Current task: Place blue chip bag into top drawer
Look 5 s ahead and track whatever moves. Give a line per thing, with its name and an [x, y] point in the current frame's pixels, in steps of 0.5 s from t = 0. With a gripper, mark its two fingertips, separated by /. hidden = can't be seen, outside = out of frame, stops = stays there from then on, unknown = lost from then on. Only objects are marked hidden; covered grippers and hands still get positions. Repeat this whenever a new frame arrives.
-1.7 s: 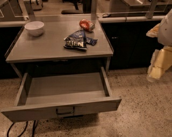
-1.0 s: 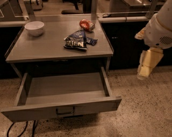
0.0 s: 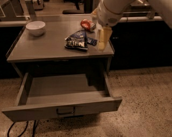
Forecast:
blue chip bag: [76, 40] [76, 40] [76, 40] [76, 40] [76, 40] [76, 40] [76, 40] [77, 40] [77, 40] [76, 38] [75, 37]
robot gripper: [91, 15]/[101, 50] [90, 10]/[99, 47] [92, 13]/[100, 47] [92, 18]/[99, 49] [87, 23]/[94, 49] [85, 25]/[92, 50] [77, 32]/[85, 54] [75, 27]/[81, 50] [76, 26]/[80, 47] [74, 33]/[76, 42] [74, 36]/[75, 39]

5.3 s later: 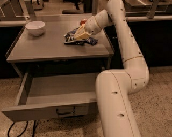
blue chip bag: [75, 36] [72, 35] [69, 31] [71, 35] [74, 43] [76, 45] stops
robot gripper: [74, 37]/[75, 39] [70, 32]/[71, 34] [66, 21]/[67, 23] [68, 18]/[69, 20] [71, 14]/[73, 17] [75, 9]/[77, 11] [77, 3]/[79, 6] [77, 1]/[79, 11] [79, 0]/[81, 17] [82, 0]/[85, 24] [85, 0]/[88, 32]

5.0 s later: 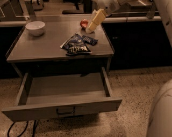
blue chip bag: [76, 45] [76, 45] [76, 45] [76, 45] [76, 45] [76, 45] [76, 45] [76, 45] [75, 45] [73, 45] [70, 46]
robot gripper: [85, 0]/[88, 32] [85, 10]/[88, 40] [84, 18]/[86, 47] [82, 24]/[84, 51] [83, 28]/[83, 53] [83, 31]/[82, 55] [82, 33]/[81, 55] [82, 34]/[81, 58] [81, 36]/[80, 58] [80, 38]/[79, 56] [79, 41]/[77, 52]

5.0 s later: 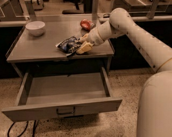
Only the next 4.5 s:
blue chip bag: [70, 46] [72, 46] [79, 55] [81, 61] [79, 69] [76, 80] [73, 88] [73, 88] stops
robot gripper: [79, 41]/[77, 52] [80, 42]/[79, 52] [88, 50]/[85, 61] [90, 56]/[88, 66] [88, 65]/[86, 74] [85, 75]/[82, 84] [81, 82]/[79, 91] [80, 83]/[79, 91] stops

